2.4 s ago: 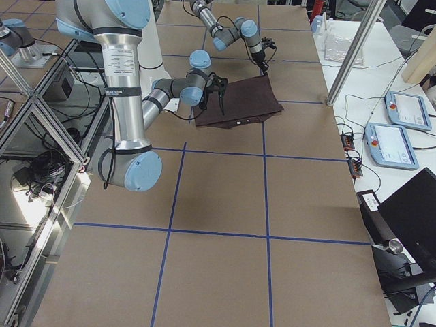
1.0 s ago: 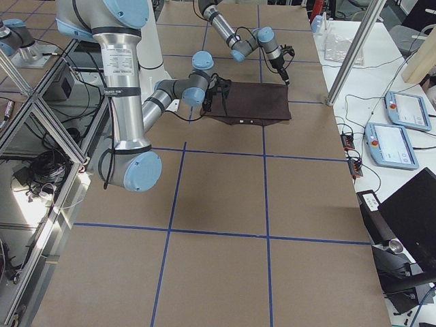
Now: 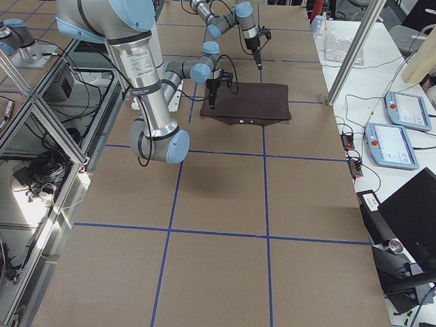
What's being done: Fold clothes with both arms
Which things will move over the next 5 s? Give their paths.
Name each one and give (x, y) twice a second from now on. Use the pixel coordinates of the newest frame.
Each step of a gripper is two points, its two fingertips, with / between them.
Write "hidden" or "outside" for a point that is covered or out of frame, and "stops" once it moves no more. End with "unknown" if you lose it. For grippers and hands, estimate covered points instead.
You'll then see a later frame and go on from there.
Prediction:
robot's left gripper: (258, 63)/(260, 70) (253, 64)/(255, 71) (252, 66)/(254, 72) (251, 67)/(253, 73) (251, 67)/(253, 73) (250, 67)/(253, 73) (250, 67)/(252, 73) (241, 67)/(243, 72) (214, 74)/(219, 80) (204, 79)/(209, 85) (204, 80)/(209, 85)
robot's right gripper: (215, 99)/(213, 109) (209, 103)/(208, 113) (208, 108)/(208, 117) (208, 111)/(207, 120) (209, 114)/(209, 122) (209, 121)/(209, 129) (214, 117)/(215, 125) (222, 103)/(223, 113) (220, 93)/(220, 105) (219, 90)/(219, 101) (219, 89)/(219, 101)

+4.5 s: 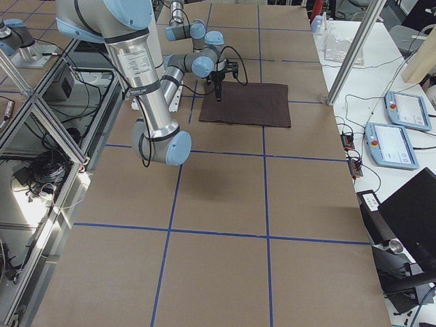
robot's right gripper: (219, 90)/(219, 101) (219, 89)/(219, 101) (219, 89)/(219, 101) (218, 90)/(219, 102) (218, 90)/(218, 102) (217, 89)/(213, 101) (215, 98)/(207, 109) (213, 106)/(204, 116) (212, 110)/(203, 119) (210, 112)/(201, 121) (210, 114)/(201, 123)

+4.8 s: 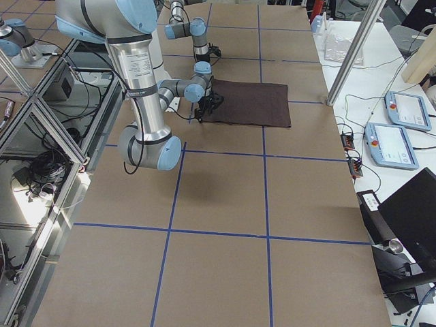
dark brown shirt: (246, 104) (246, 104) (246, 104) (247, 104) (247, 103) (247, 103) (244, 102) (238, 99) (233, 97) (240, 97) (243, 98)
robot's left gripper: (208, 82)/(208, 82) (208, 82)/(208, 82) (208, 82)/(208, 82) (208, 82)/(208, 82) (208, 82)/(208, 82) (208, 82)/(208, 82) (204, 80)/(204, 80) (189, 73)/(189, 73) (189, 69)/(189, 70) (213, 65)/(213, 65) (229, 64)/(230, 64)
robot's right gripper: (210, 113)/(201, 122) (210, 114)/(201, 122) (211, 114)/(203, 122) (211, 114)/(205, 120) (209, 115)/(209, 116) (210, 113)/(210, 114) (208, 107)/(207, 108) (200, 104)/(199, 104) (200, 101)/(200, 102) (221, 97)/(221, 98) (242, 97)/(241, 98)

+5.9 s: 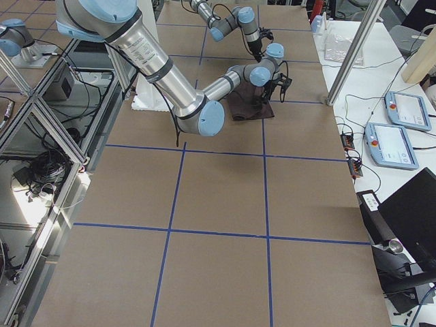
robot's left gripper: (261, 66)/(262, 67) (275, 55)/(280, 62) (274, 38)/(276, 44) (274, 1)/(271, 9) outside outside outside outside/(242, 1) outside stops
robot's right gripper: (268, 100)/(265, 104) (288, 100)/(282, 112) (297, 112)/(294, 125) (296, 153)/(298, 171) (268, 200)/(272, 224) (257, 207)/(260, 232) (251, 206)/(254, 231) (250, 208)/(251, 234) (240, 216)/(239, 243) (240, 222)/(238, 248) (241, 220)/(239, 247)

